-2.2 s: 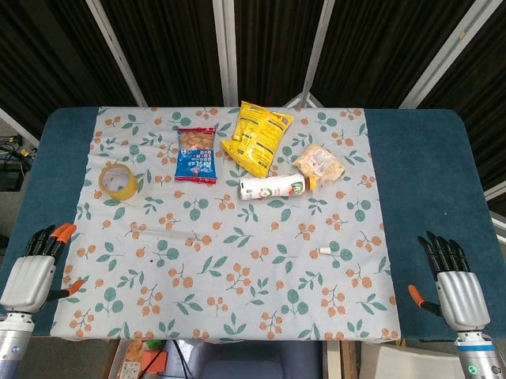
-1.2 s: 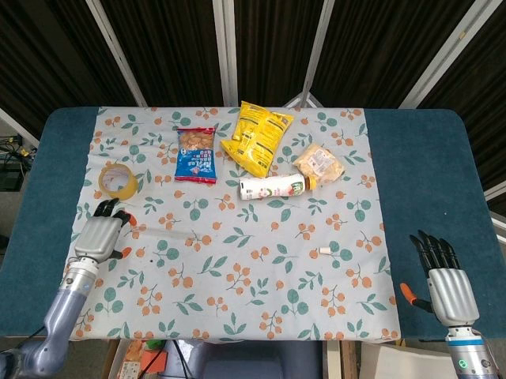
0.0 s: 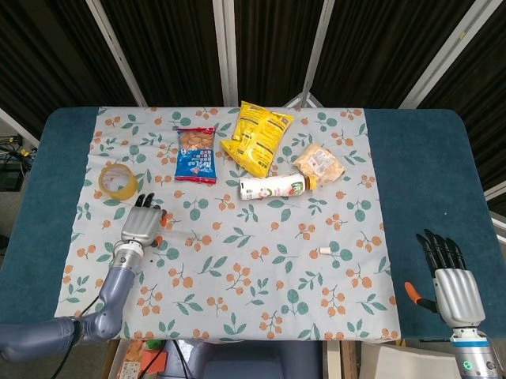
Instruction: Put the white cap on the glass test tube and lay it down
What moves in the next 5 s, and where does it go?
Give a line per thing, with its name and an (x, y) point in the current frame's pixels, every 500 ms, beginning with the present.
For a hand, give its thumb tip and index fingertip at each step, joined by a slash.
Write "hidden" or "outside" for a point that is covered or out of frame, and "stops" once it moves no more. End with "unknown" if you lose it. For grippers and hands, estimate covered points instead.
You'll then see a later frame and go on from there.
glass test tube: (162, 232) (162, 232) (163, 231) (169, 227) (177, 221) (179, 214) (181, 206) (179, 202) stops
left robot hand: (161, 238)/(164, 222) (161, 237)/(164, 226) (162, 235)/(164, 226) (165, 231)/(168, 222) (170, 225)/(172, 216) (173, 220)/(175, 209) (176, 211)/(176, 201) (173, 206)/(174, 197) stops
right robot hand: (406, 283)/(417, 234) (406, 282)/(417, 234) (406, 282)/(417, 234) (406, 281)/(417, 233) (406, 280)/(417, 231) (387, 268)/(391, 220) (345, 253)/(342, 208) (326, 257)/(321, 228) (328, 252)/(326, 230) stops

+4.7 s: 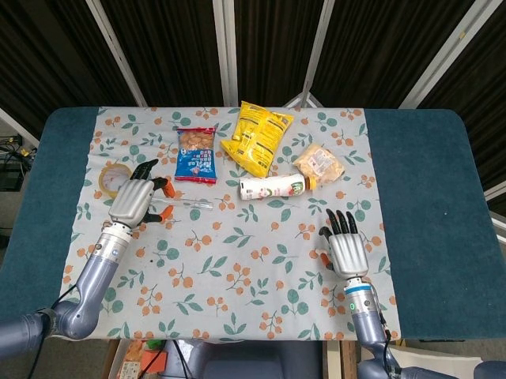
glass test tube: (178, 202) (177, 202) (176, 202) (175, 200) (175, 200) (176, 201) (176, 201) (180, 201) (189, 199) (202, 193) (210, 192)
small white cap: (325, 252) (323, 253) (323, 253) (324, 253) (325, 251) (326, 249) (326, 248) (326, 238) (327, 213) (323, 190) (315, 183)
left robot hand: (172, 206)/(173, 197) (172, 206)/(172, 197) (171, 206)/(172, 197) (169, 204)/(170, 195) (169, 204)/(170, 194) (170, 204)/(171, 194) (171, 205)/(172, 195) (175, 205)/(176, 195) (184, 204)/(185, 195) (200, 199)/(199, 190) (211, 198)/(208, 189)
right robot hand: (323, 254)/(321, 233) (329, 251)/(328, 230) (323, 261)/(322, 239) (324, 259)/(325, 239) (325, 256)/(327, 239) (327, 254)/(329, 241) (328, 253)/(330, 242) (328, 243)/(330, 232) (329, 217)/(331, 207) (327, 194)/(327, 184) (319, 188)/(318, 178)

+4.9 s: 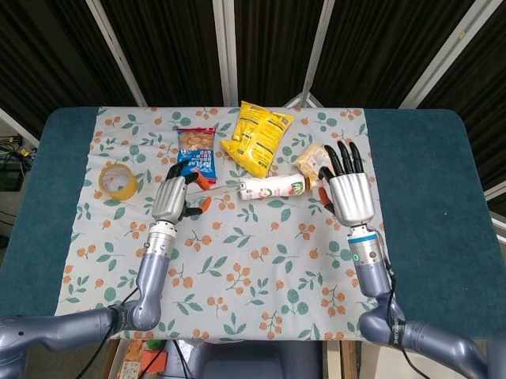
small white cap: (317, 183) (309, 184) (300, 186) (286, 178) (277, 172) (270, 171) (268, 172) (268, 172) (267, 172) (265, 174) (263, 175)
left robot hand: (210, 198)/(208, 189) (212, 197)/(209, 189) (213, 198)/(210, 190) (214, 195)/(212, 186) (215, 192)/(213, 184) (216, 192)/(213, 185) (217, 193)/(213, 186) (217, 194)/(213, 187) (217, 197)/(213, 189) (219, 198)/(216, 190) (222, 198)/(218, 191)
right robot hand: (321, 188)/(320, 178) (312, 188)/(311, 178) (304, 190)/(302, 180) (293, 184)/(287, 169) (284, 179)/(278, 162) (277, 178)/(268, 161) (275, 178)/(267, 161) (275, 178)/(267, 162) (274, 179)/(266, 162) (272, 180)/(264, 164) (270, 181)/(262, 164)

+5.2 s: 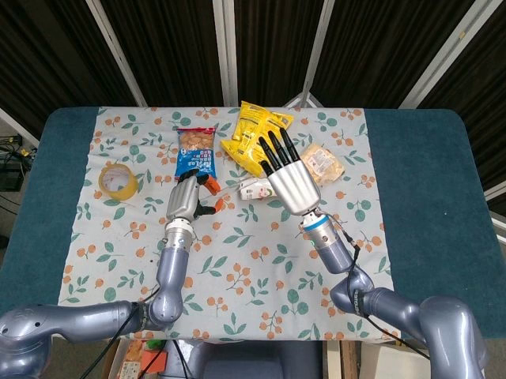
glass test tube: (219, 193) (223, 193) (225, 193) (225, 194) (226, 194) (227, 193) (228, 193) (229, 192) (230, 192) (228, 199) (224, 212)
small white cap: (263, 175) (263, 177) (262, 178) (261, 179) (261, 179) (261, 180) (262, 180) (263, 181) (266, 185) (264, 193) (261, 206)
left robot hand: (222, 199)/(218, 192) (225, 200)/(221, 193) (226, 201)/(221, 193) (228, 201)/(223, 193) (227, 200)/(224, 193) (229, 197)/(225, 190) (230, 197)/(226, 189) (231, 197)/(228, 188) (225, 198)/(222, 189) (221, 205)/(218, 197) (220, 217)/(218, 208)
right robot hand: (270, 181)/(262, 164) (270, 182)/(262, 166) (269, 183)/(261, 167) (268, 185)/(260, 168) (268, 185)/(260, 168) (268, 186)/(259, 168) (268, 186)/(259, 167) (274, 186)/(253, 153) (284, 183)/(264, 147) (295, 186)/(277, 146) (307, 182)/(290, 141)

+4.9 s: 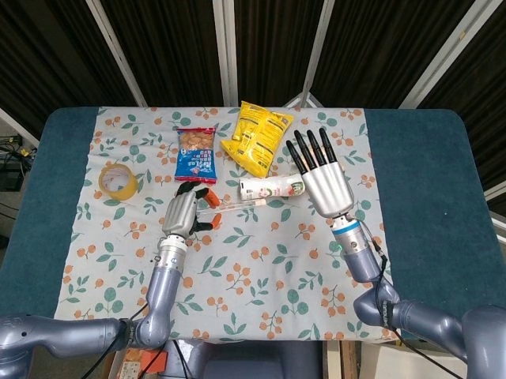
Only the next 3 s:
glass test tube: (224, 208) (226, 224) (219, 232) (209, 238) (205, 242) stops
small white cap: (260, 202) (263, 221) (255, 229) (244, 235) (232, 226) stops
left robot hand: (220, 214)/(217, 205) (223, 230)/(221, 220) (217, 236)/(217, 228) (206, 242)/(204, 233) (199, 249)/(196, 231) (175, 247)/(171, 206) (146, 247)/(139, 193)
right robot hand: (306, 182)/(288, 141) (312, 180)/(296, 137) (312, 181)/(295, 139) (310, 184)/(293, 143) (318, 190)/(303, 150) (353, 209)/(349, 166) (386, 228)/(396, 182)

